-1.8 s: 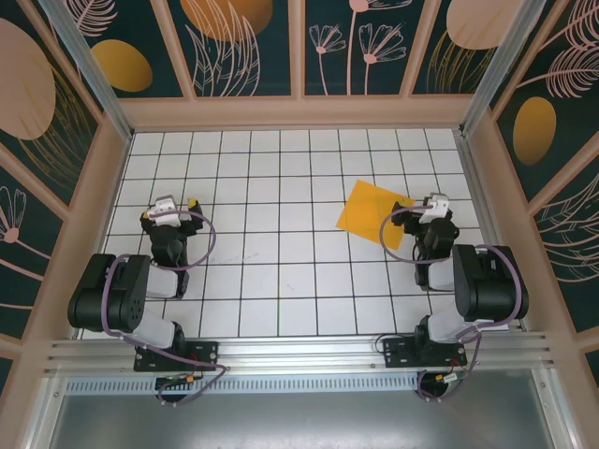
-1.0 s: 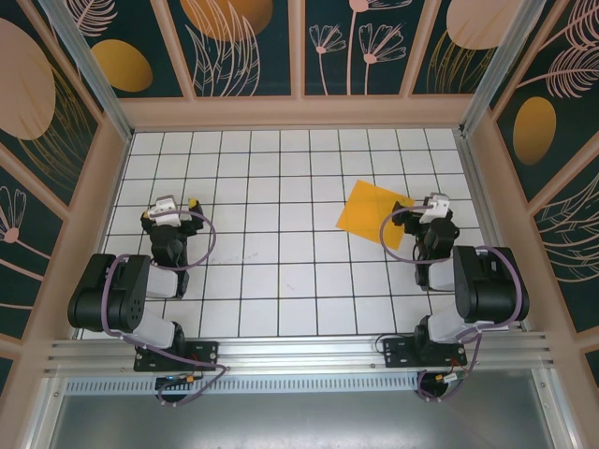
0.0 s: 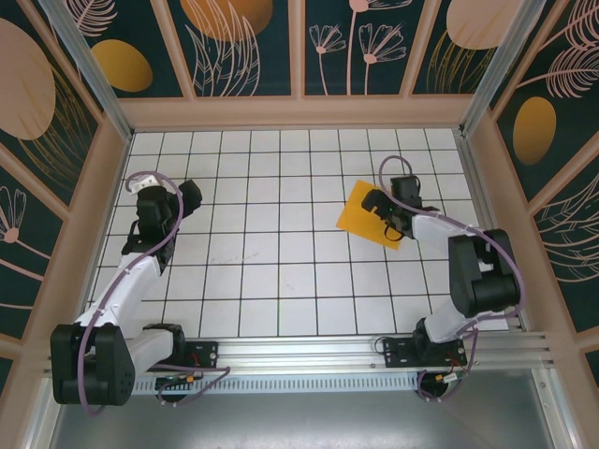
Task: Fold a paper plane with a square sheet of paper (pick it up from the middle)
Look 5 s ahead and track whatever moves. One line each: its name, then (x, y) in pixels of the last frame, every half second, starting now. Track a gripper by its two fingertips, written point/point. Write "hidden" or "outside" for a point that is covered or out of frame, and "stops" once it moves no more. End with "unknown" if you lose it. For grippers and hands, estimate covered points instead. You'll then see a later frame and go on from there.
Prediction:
orange square paper: (376, 214) (363, 212) (353, 223) (342, 234) (336, 240) (337, 240) (337, 241) (336, 241) (321, 234) (302, 228) (311, 234)
robot's left gripper: (159, 202)/(188, 186) (161, 204)/(190, 188) (167, 205)/(195, 190) (169, 208)/(197, 192) (170, 212)/(198, 196) (170, 212)/(199, 196) (171, 213)/(199, 197) (171, 213)/(200, 197) (178, 213)/(205, 198) (220, 223)/(236, 212) (243, 228)/(257, 217)
robot's right gripper: (370, 202)/(395, 218) (346, 203)/(372, 213) (318, 246)/(348, 241) (321, 230)/(353, 232) (320, 233)/(350, 236) (322, 234)/(348, 236) (320, 232)/(348, 235) (322, 245)/(352, 247) (324, 240)/(333, 242) (301, 232)/(307, 234) (312, 237)/(332, 240)

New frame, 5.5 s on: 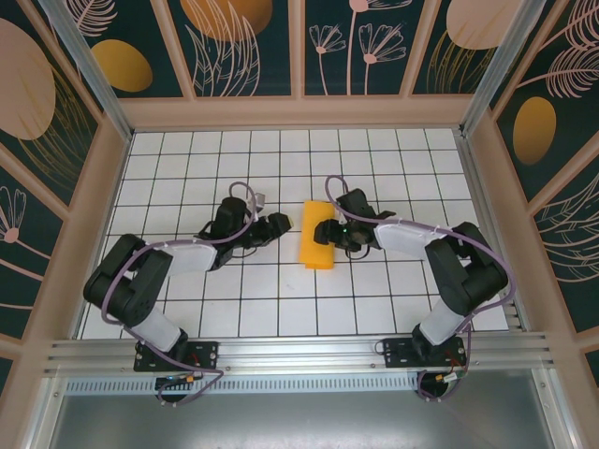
robot's left gripper: (283, 230)/(292, 224) (300, 233)/(305, 229) (309, 228)/(310, 228) (313, 231)/(314, 231) (314, 234)/(315, 234) (306, 233)/(313, 229) (286, 229)/(295, 225) (292, 229)/(298, 226) (296, 231)/(302, 229) stops
robot's right gripper: (319, 237)/(337, 242) (317, 236)/(334, 241) (327, 225)/(343, 231) (330, 234)/(347, 241) (328, 235)/(344, 240) (330, 239)/(345, 243) (329, 241)/(345, 244) stops

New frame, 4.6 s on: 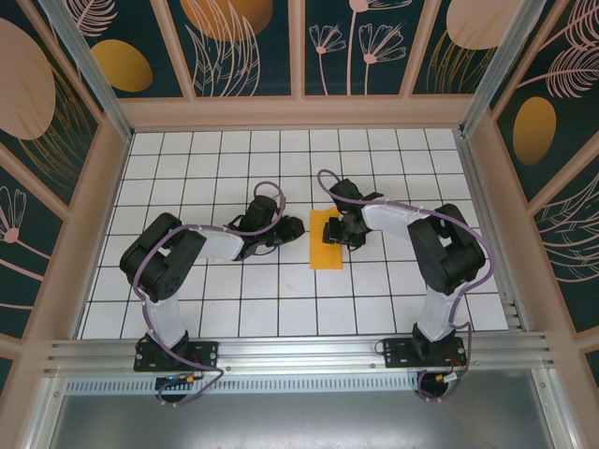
robot's left gripper: (298, 230)/(304, 228) (299, 230)/(304, 228) (301, 231)/(306, 229) (305, 231)/(310, 229) (312, 231)/(316, 230) stops
robot's right gripper: (330, 243)/(346, 245) (330, 244)/(347, 245) (330, 244)/(347, 245) (329, 243)/(347, 245) (329, 243)/(347, 245) (329, 243)/(347, 245) (330, 243)/(347, 245) (336, 234)/(351, 238) (327, 231)/(328, 232) (333, 242)/(334, 243) (346, 236)/(347, 236)

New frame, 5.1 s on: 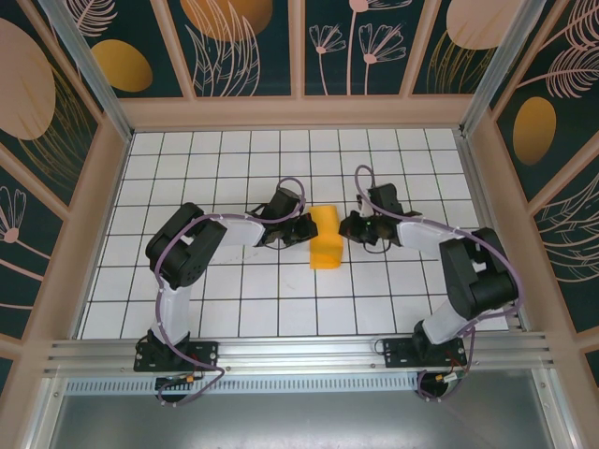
robot's right gripper: (340, 231)/(340, 231) (337, 232)/(337, 233) (334, 220)/(334, 221) (338, 221)/(338, 221) (340, 210)/(341, 210) (336, 213)/(337, 213) (349, 203)/(349, 203) (335, 242)/(335, 243) (335, 257)/(336, 257) (344, 265)/(344, 265) (334, 245)/(335, 245)

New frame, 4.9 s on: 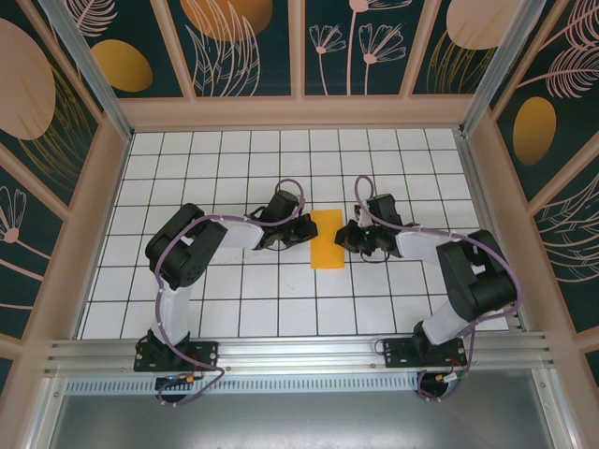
orange square paper: (327, 239) (327, 239) (327, 239) (327, 239) (327, 239) (321, 242) (306, 242) (289, 233) (302, 239) (308, 239) (309, 239)
robot's left gripper: (315, 234)/(315, 233) (315, 234)/(315, 233) (315, 234)/(315, 233) (315, 233)/(315, 233) (306, 226)/(317, 222) (273, 237)/(285, 231) (255, 241)/(268, 235) (246, 239)/(258, 232) (257, 243)/(268, 237) (287, 247)/(289, 246) (303, 251)/(304, 251)
robot's right gripper: (335, 241)/(335, 241) (337, 253)/(338, 254) (333, 250)/(333, 250) (342, 269)/(343, 270) (339, 232)/(348, 236) (330, 246)/(336, 248) (300, 245)/(303, 247) (284, 212)/(288, 213) (309, 220)/(312, 221) (323, 230)/(323, 230) (317, 247)/(317, 247)

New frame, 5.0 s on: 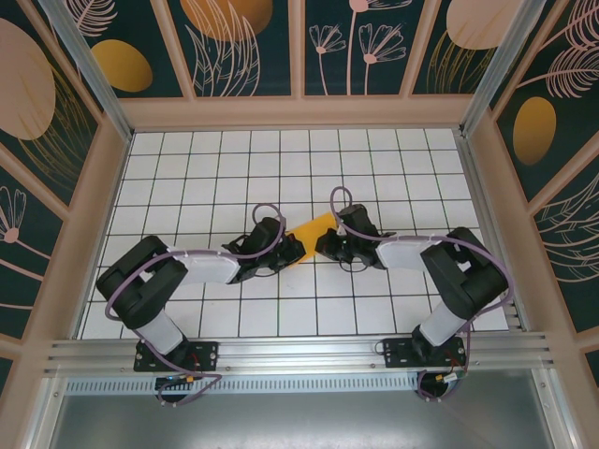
orange square paper: (309, 239) (306, 240) (306, 241) (322, 232) (336, 223) (314, 236) (309, 239) stops
robot's left gripper: (304, 251)/(304, 251) (305, 256)/(306, 256) (304, 258)/(304, 258) (304, 258)/(304, 258) (303, 258)/(304, 258) (306, 244)/(306, 243) (302, 254)/(303, 254) (301, 254)/(301, 253) (300, 254)/(301, 254) (301, 254)/(302, 253) (261, 219)/(274, 211)
robot's right gripper: (317, 247)/(317, 247) (313, 251)/(314, 251) (315, 251)/(315, 251) (337, 237)/(338, 237) (354, 226)/(355, 227) (321, 247)/(321, 248) (316, 252)/(316, 252) (315, 248)/(315, 248) (324, 248)/(324, 249) (350, 241)/(351, 241) (312, 232)/(316, 234)

